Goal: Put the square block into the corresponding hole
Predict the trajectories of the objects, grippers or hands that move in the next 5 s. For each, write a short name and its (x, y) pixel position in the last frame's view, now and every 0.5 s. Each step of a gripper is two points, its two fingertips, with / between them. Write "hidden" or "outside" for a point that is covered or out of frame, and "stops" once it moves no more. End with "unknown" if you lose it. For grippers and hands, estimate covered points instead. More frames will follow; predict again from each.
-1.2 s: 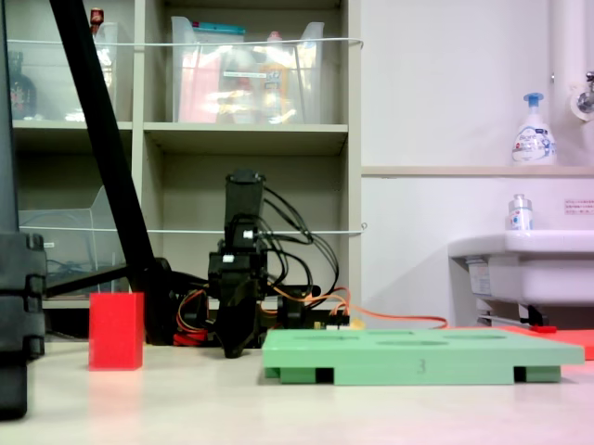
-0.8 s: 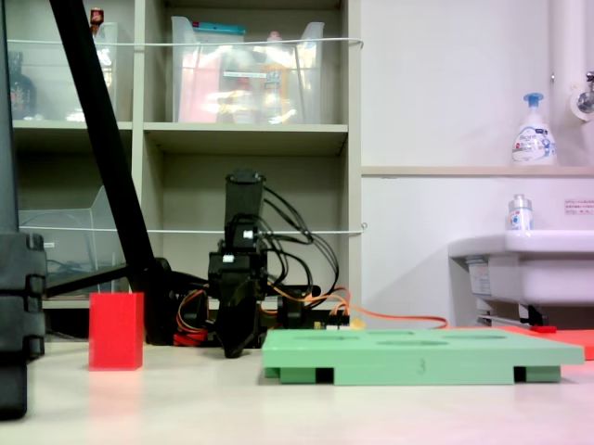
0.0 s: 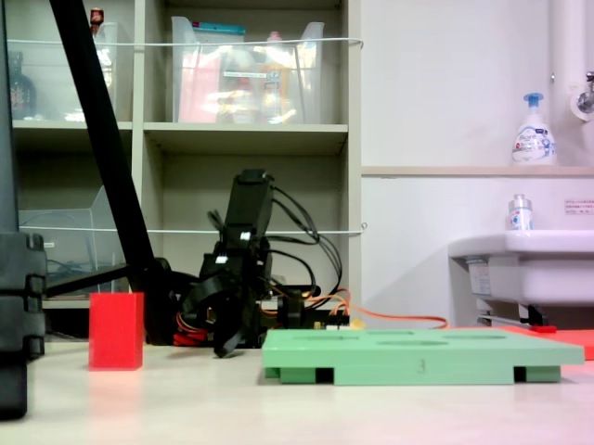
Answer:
red square block: (116, 331) (116, 331) (116, 331) (123, 330) (130, 328) (160, 319) (284, 279) (352, 277) (384, 302) (392, 321) (390, 327)
black robot gripper: (187, 316)/(220, 355) (144, 277)/(202, 311) (102, 237)/(184, 267) (104, 271)/(177, 292) (107, 304)/(171, 318) (133, 322)/(190, 329) (257, 279)/(311, 280) (325, 275)/(379, 275) (357, 298)/(411, 300) (356, 302)/(424, 319) (340, 238)/(426, 247)

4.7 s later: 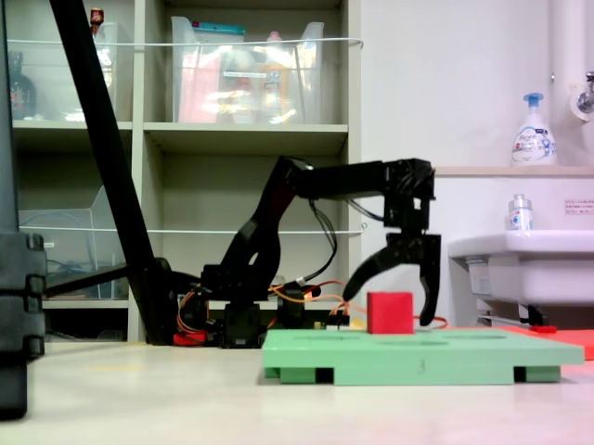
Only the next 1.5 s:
black robot gripper: (346, 299)/(424, 324) (336, 197)/(427, 195) (213, 82)/(261, 108) (239, 355)/(246, 356)

